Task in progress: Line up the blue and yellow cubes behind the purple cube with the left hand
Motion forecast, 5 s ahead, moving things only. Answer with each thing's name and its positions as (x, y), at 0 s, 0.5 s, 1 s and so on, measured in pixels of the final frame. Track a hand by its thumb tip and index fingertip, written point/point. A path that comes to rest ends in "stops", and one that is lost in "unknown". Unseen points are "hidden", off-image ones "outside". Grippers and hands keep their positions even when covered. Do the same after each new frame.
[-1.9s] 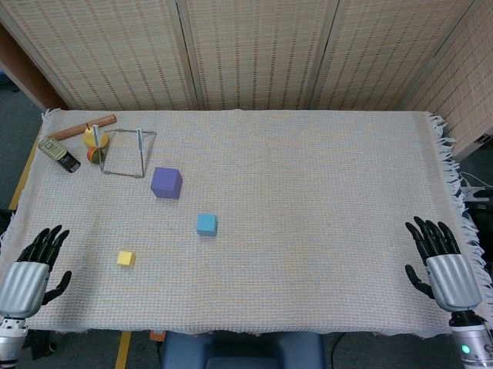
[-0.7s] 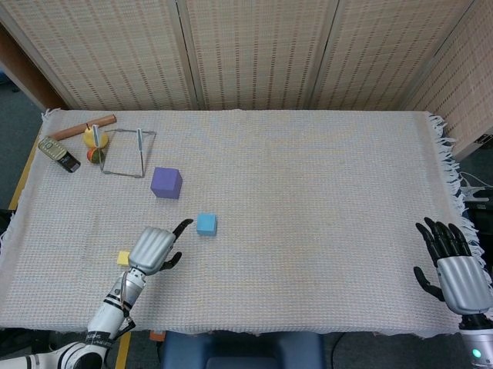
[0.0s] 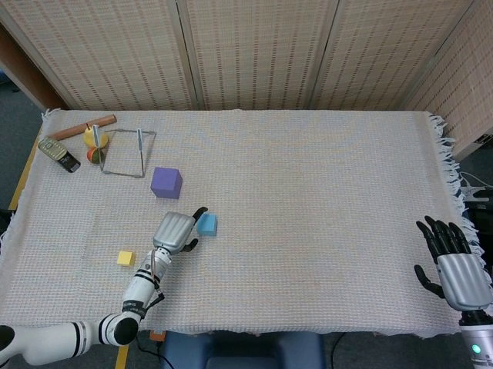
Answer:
blue cube: (206, 224) (206, 225) (191, 218) (169, 211) (164, 206) (164, 205) stops
left robot hand: (196, 240)/(207, 209) (201, 236)/(208, 213) (186, 227)/(193, 205) (163, 219)/(171, 198) (159, 214)/(165, 193) (159, 214)/(166, 191) (160, 221)/(168, 202) (155, 236)/(163, 222) (156, 228)/(167, 209) (156, 231)/(167, 210) (136, 264)/(146, 243)

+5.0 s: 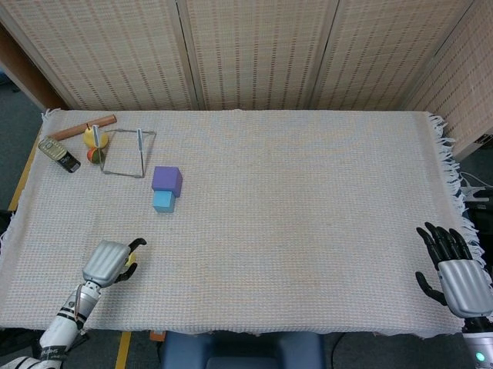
yellow cube: (126, 258) (126, 258) (127, 258) (135, 252) (161, 233) (166, 223) (164, 220) stops
left robot hand: (136, 264)/(146, 243) (129, 266)/(139, 245) (124, 267)/(132, 247) (131, 259)/(137, 243) (157, 239)/(163, 223) (163, 229)/(168, 213) (161, 226)/(167, 210) (160, 226)/(166, 209) (160, 229)/(167, 211) (157, 240)/(165, 221) (154, 245)/(163, 224)

